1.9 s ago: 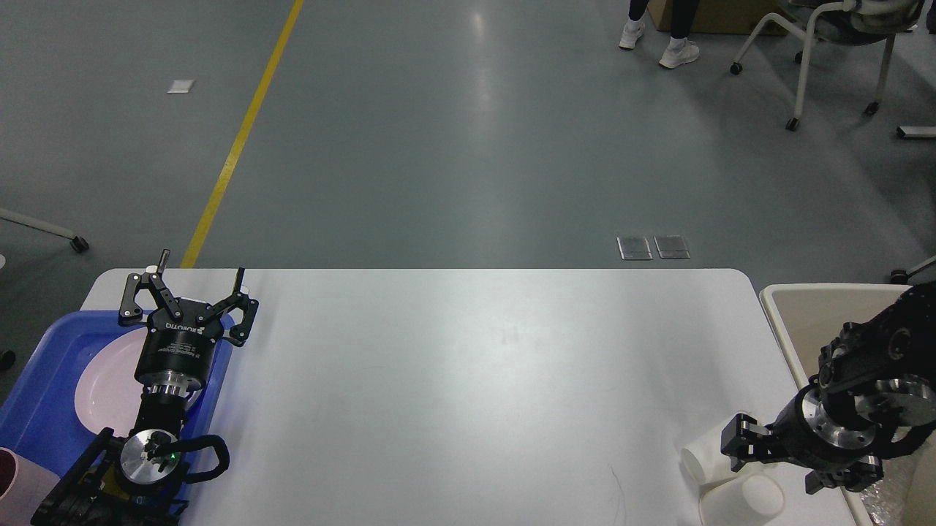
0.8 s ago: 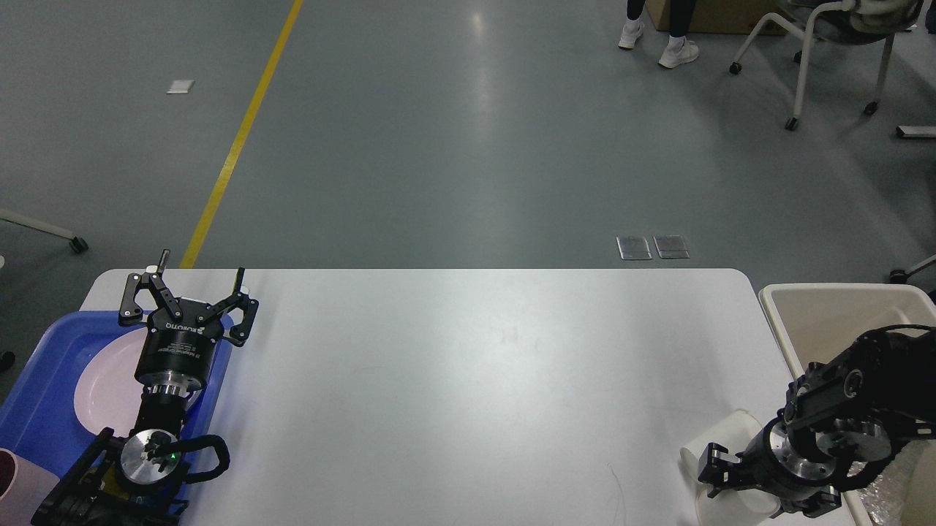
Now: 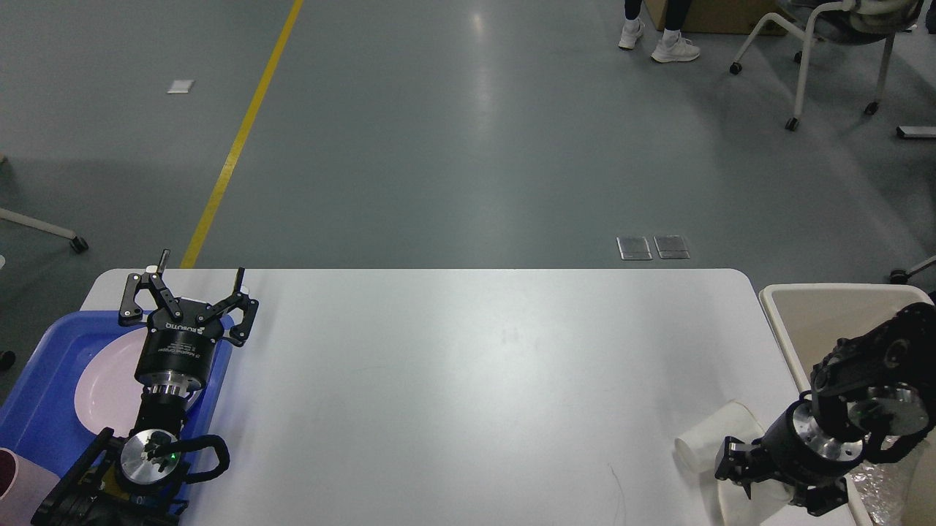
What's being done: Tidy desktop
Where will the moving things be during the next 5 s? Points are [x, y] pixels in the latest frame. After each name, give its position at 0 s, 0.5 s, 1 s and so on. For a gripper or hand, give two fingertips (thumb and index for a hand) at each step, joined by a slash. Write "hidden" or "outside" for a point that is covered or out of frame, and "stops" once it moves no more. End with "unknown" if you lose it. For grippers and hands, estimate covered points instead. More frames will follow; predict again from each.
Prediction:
white paper cup: [755, 501] [773, 428] [788, 378] hidden hidden [921, 443] [892, 458] hidden hidden hidden hidden
hand on the left: outside outside outside [66, 7]/[75, 12] [78, 24]/[85, 33] [86, 62]/[94, 72] [121, 75]/[129, 84] [124, 76]/[133, 83] [109, 77]/[118, 85] [115, 76]/[122, 84] [119, 77]/[126, 84]
robot's right gripper: [751, 504]/[751, 504] [782, 425]/[782, 425] [798, 368]/[798, 368] outside outside [930, 438]/[930, 438] [900, 421]/outside [891, 385]/outside [848, 340]/[919, 374] [785, 308]/[866, 330] [689, 309]/[777, 318]

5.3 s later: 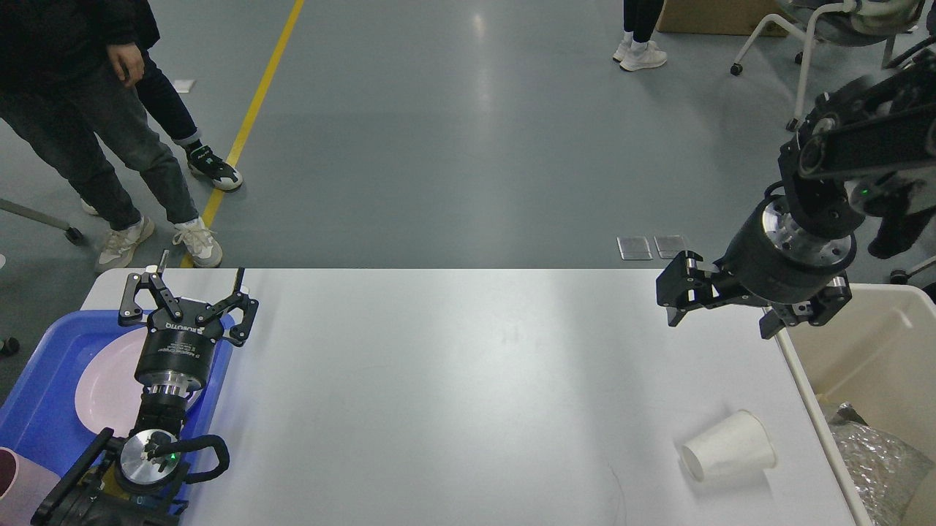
white paper cup: [730, 447] [728, 449] [727, 448] [725, 446] [722, 446] [724, 445] [708, 395] [691, 350] [733, 339] [859, 324] [904, 382]
hand on the left: [121, 77]/[129, 85] [110, 90]/[117, 99] [96, 95]/[105, 104] [80, 97]/[90, 104] [84, 106]/[93, 115] [115, 145]/[105, 157] [50, 106]/[44, 115] outside outside outside outside
robot's right gripper: [676, 321]/[760, 331] [718, 362]/[775, 416] [703, 419]/[744, 478] [728, 419]/[765, 476] [716, 447]/[719, 452] [720, 452]/[720, 452] [700, 412]/[700, 412] [669, 345]/[669, 345] [702, 317]/[702, 317] [858, 318]/[858, 318] [914, 395]/[914, 395]

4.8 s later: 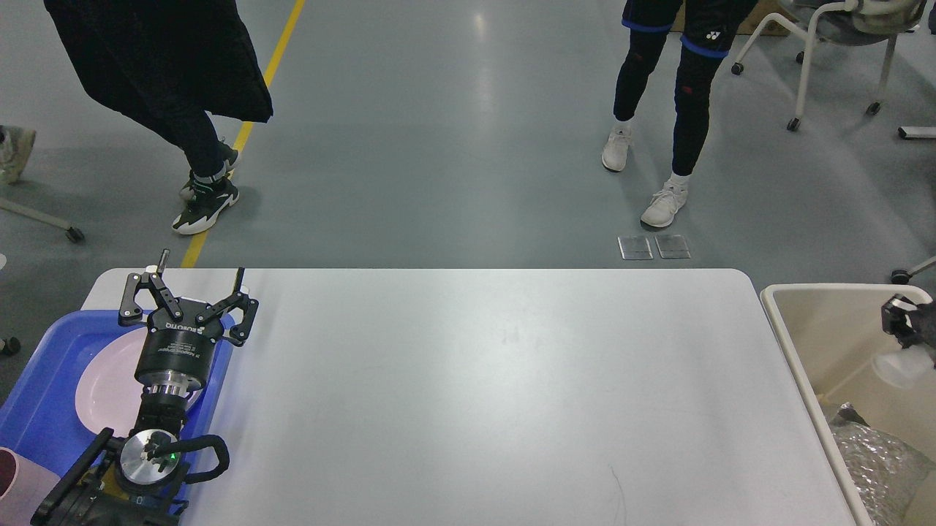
white paper cup: [908, 361] [893, 430] [880, 468] [869, 471] [866, 493] [870, 499] [867, 497] [869, 498] hidden hidden hidden
robot's right gripper: [917, 368]/[917, 368] [903, 444]/[903, 444] [878, 421]/outside [877, 421]/outside [865, 372]/[932, 407] [727, 288]/[808, 301] [697, 328]/[789, 335] [684, 421]/[766, 449] [650, 525]/outside outside outside

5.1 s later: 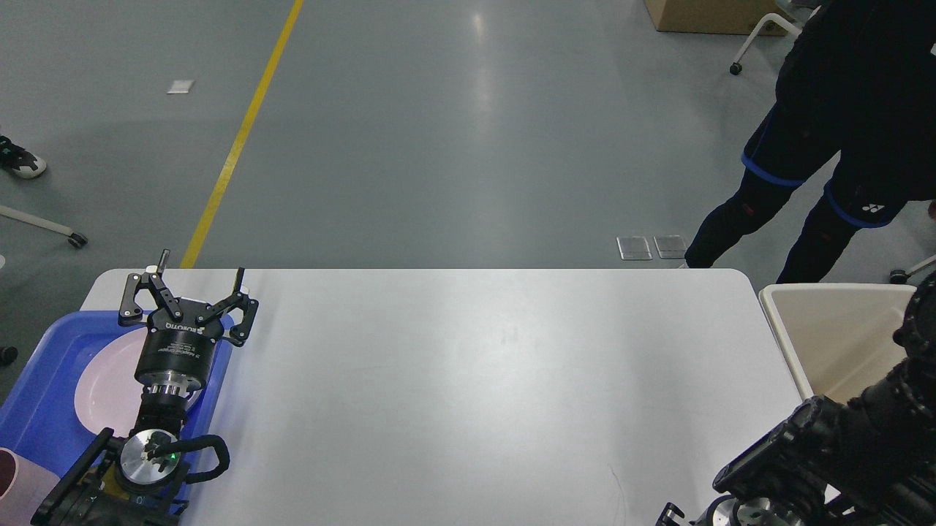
crushed red can: hidden hidden hidden hidden [668, 478] [699, 361] [808, 350] [890, 362] [868, 439] [870, 446] [851, 437]
robot's right gripper: outside outside outside outside [684, 457]/[684, 457] [714, 329]/[714, 329] [863, 301]/[863, 301] outside [905, 424]/[905, 424] [888, 403]/outside [880, 391]/outside

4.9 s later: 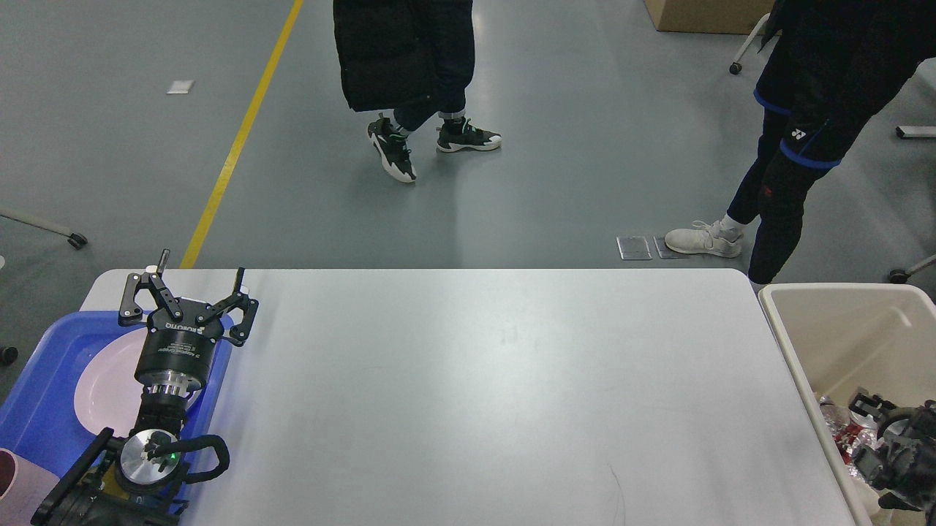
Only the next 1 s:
robot's right gripper: [880, 398]/outside [876, 259]/[900, 313] [837, 194]/[786, 237]

